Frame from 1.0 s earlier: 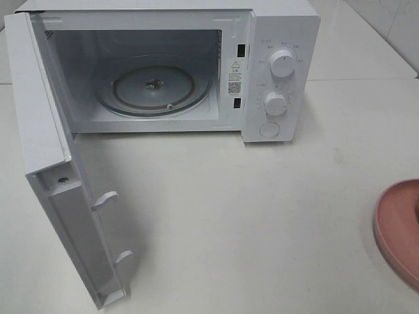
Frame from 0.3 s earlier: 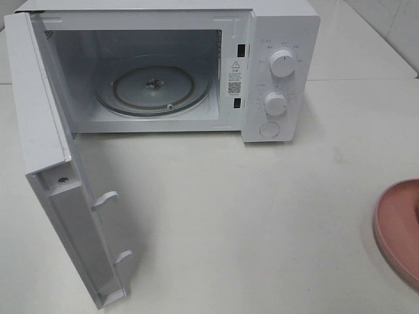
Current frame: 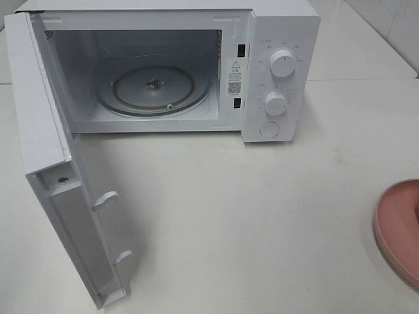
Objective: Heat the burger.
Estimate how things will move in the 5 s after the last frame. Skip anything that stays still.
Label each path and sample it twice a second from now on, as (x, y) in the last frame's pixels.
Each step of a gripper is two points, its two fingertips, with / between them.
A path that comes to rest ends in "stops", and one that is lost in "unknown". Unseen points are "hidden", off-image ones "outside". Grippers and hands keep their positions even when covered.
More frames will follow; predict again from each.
white microwave door: (64, 157) (64, 157) (64, 157) (75, 151) (92, 140) (110, 130) (124, 106) (135, 81) (135, 81) (135, 78) (135, 77)
black robot gripper: outside outside outside outside outside (81, 152)/(71, 111) (116, 131)/(102, 95) (172, 97)/(148, 70) (209, 84)/(182, 63) (240, 78)/(212, 60) (247, 78)/(219, 62)

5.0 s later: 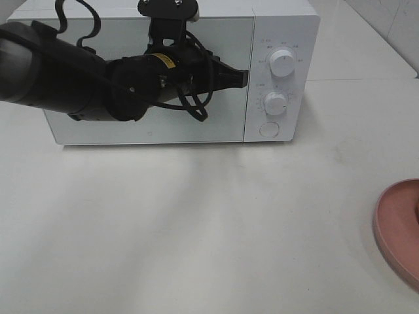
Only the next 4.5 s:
black robot gripper: (246, 78)/(219, 62) (233, 127)/(220, 110) (205, 177)/(202, 162) (119, 183)/(122, 170) (50, 156)/(54, 144) outside outside outside outside outside

